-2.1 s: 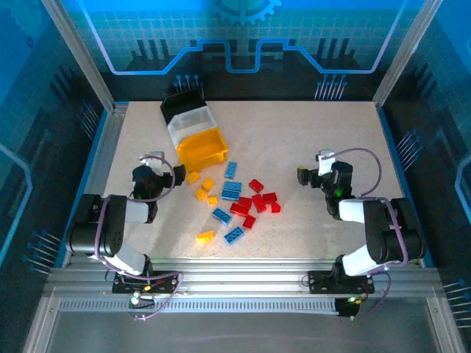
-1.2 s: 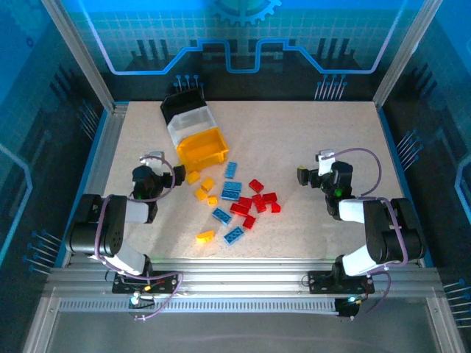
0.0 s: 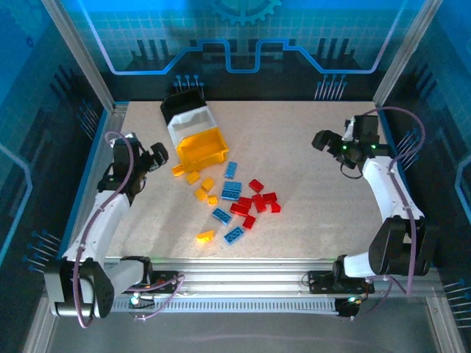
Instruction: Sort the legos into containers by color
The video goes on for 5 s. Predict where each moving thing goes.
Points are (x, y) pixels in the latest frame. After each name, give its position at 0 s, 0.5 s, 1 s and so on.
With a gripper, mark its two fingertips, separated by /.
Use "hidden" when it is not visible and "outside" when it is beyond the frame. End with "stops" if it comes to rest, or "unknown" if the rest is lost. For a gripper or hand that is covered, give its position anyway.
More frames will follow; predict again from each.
red lego brick: (256, 185) (256, 185) hidden hidden (256, 185) (259, 184) (262, 183) (272, 179) (255, 164) (239, 149) (229, 141)
robot's left gripper: (135, 162)/(159, 149) (155, 186)/(177, 175) (169, 194)/(191, 184) (168, 197)/(190, 187) (167, 198)/(190, 188) (167, 199)/(189, 188) (167, 199)/(190, 188) (167, 200)/(189, 188) (169, 195)/(190, 182) (170, 194)/(191, 181) (164, 191)/(184, 176)
robot's right gripper: (317, 142)/(338, 155) (271, 179)/(292, 181) (257, 202)/(276, 199) (250, 192)/(266, 187) (249, 189)/(264, 182) (254, 187)/(267, 181) (257, 183)/(266, 180) (267, 176)/(275, 175) (263, 155)/(270, 157) (245, 137)/(251, 140) (212, 135)/(219, 139)

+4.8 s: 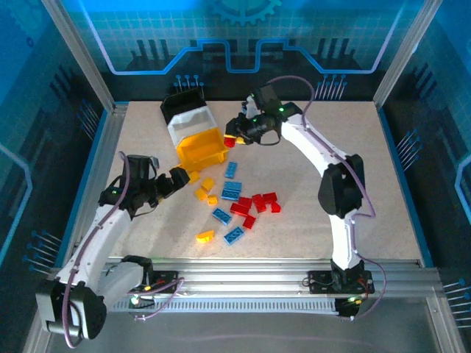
black container: (183, 105) (183, 105) (183, 105) (185, 111) (185, 116) (185, 116) (193, 120) (212, 128) (224, 133) stops
white container: (192, 126) (192, 126) (194, 125) (206, 124) (213, 124) (213, 124) (220, 130) (240, 139) (252, 144) stops
yellow container: (202, 149) (202, 149) (205, 148) (228, 138) (243, 133) (243, 133) (249, 141) (269, 151) (282, 155) stops
red lego brick: (230, 140) (229, 143) (240, 145) (263, 149) (276, 151) (283, 149) (291, 150) (302, 154) (308, 151) (306, 146) (289, 152)
robot's left gripper: (166, 192)/(186, 178) (166, 178)/(184, 163) (178, 165)/(196, 151) (217, 158)/(236, 149) (253, 162)/(273, 156) (239, 123)/(259, 114) (252, 145)/(271, 137) (284, 155)/(303, 145) (291, 160)/(310, 149) (253, 132)/(273, 120) (188, 173)/(211, 164)
robot's right gripper: (226, 135)/(232, 139) (209, 138)/(215, 142) (237, 136)/(243, 139) (259, 145)/(265, 150) (275, 145)/(281, 150) (279, 142)/(284, 147) (287, 139)/(293, 144) (301, 146)/(306, 152) (305, 146)/(311, 151) (306, 136)/(312, 142) (277, 147)/(283, 150)

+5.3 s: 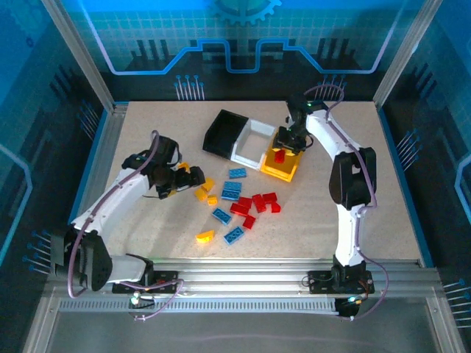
long yellow lego brick: (180, 169) hidden (180, 169) (180, 169) (181, 169) (197, 147) (219, 127) (226, 139) (223, 146) stops
robot's left gripper: (176, 191)/(200, 182) (170, 191)/(193, 180) (168, 173)/(191, 164) (170, 176)/(189, 168) (173, 176)/(188, 170) (185, 152)/(197, 144) (218, 130)/(230, 121) (218, 134)/(232, 122) (209, 142)/(227, 131) (193, 176)/(213, 167) (186, 181)/(206, 170)
robot's right gripper: (276, 150)/(285, 153) (269, 153)/(284, 155) (254, 168)/(270, 169) (252, 165)/(269, 166) (251, 165)/(267, 166) (255, 169)/(271, 171) (260, 174)/(276, 175) (264, 181)/(281, 183) (273, 200)/(289, 201) (271, 208)/(285, 206) (271, 209)/(283, 208)

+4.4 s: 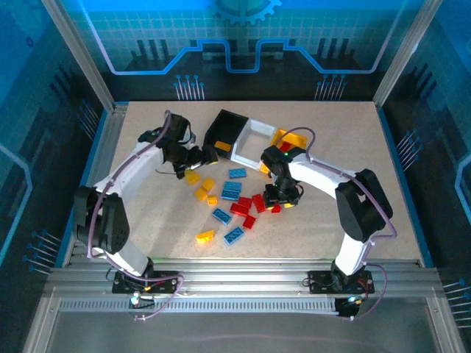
small red lego brick: (275, 207) (277, 207) (279, 194) (282, 168) (279, 159) (274, 162) stops
yellow lego brick: (193, 177) (193, 177) (193, 177) (193, 177) (193, 177) (193, 177) (194, 178) (199, 170) (209, 153) (219, 136) (230, 135)
robot's left gripper: (194, 172)/(214, 162) (187, 180)/(207, 170) (185, 185)/(205, 175) (178, 189)/(200, 178) (173, 191)/(196, 181) (178, 184)/(199, 174) (183, 185)/(201, 176) (190, 183)/(200, 178) (192, 162)/(202, 156) (215, 135)/(225, 128) (219, 140)/(232, 131)
robot's right gripper: (271, 207)/(285, 206) (270, 209)/(283, 208) (273, 208)/(282, 206) (279, 161)/(287, 162) (275, 157)/(286, 158) (278, 158)/(293, 160) (279, 170)/(294, 172) (279, 172)/(294, 174) (281, 178)/(296, 180) (282, 184)/(297, 187) (272, 198)/(289, 200)

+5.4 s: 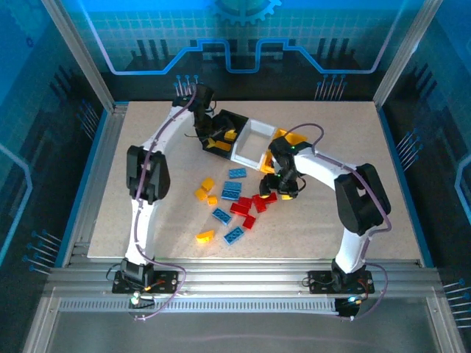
long red lego brick: (259, 203) (259, 203) (264, 205) (269, 208) (270, 209) (272, 194) (275, 176) (278, 157) stops
robot's left gripper: (215, 143)/(230, 133) (202, 152)/(217, 141) (199, 160)/(215, 149) (198, 164)/(214, 153) (193, 168)/(210, 157) (186, 175)/(203, 163) (182, 182)/(199, 171) (175, 188)/(194, 179) (175, 198)/(198, 189) (186, 200)/(207, 194) (188, 197)/(208, 193)
robot's right gripper: (265, 196)/(282, 198) (261, 196)/(277, 197) (262, 196)/(277, 197) (273, 202)/(290, 204) (263, 205)/(280, 204) (265, 210)/(276, 208) (263, 195)/(271, 194) (273, 149)/(281, 151) (272, 155)/(283, 157) (276, 152)/(291, 155) (277, 152)/(292, 155)

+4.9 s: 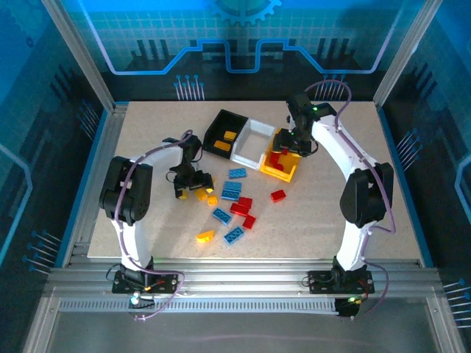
yellow lego brick: (201, 193) (196, 194) (194, 195) (195, 175) (208, 149) (224, 137) (230, 135) stops
robot's left gripper: (188, 197)/(208, 192) (188, 198)/(204, 195) (190, 198)/(199, 197) (191, 189)/(200, 187) (208, 141)/(216, 137) (217, 138)/(227, 132) (210, 144)/(223, 137) (187, 161)/(201, 151) (183, 165)/(196, 155) (183, 171)/(197, 161) (182, 172)/(196, 162)
robot's right gripper: (277, 151)/(292, 154) (276, 156)/(291, 160) (273, 158)/(288, 161) (276, 179)/(292, 181) (276, 197)/(292, 198) (277, 197)/(294, 198) (271, 194)/(290, 194) (268, 193)/(287, 189) (267, 197)/(284, 192) (270, 199)/(284, 196) (271, 190)/(283, 187)

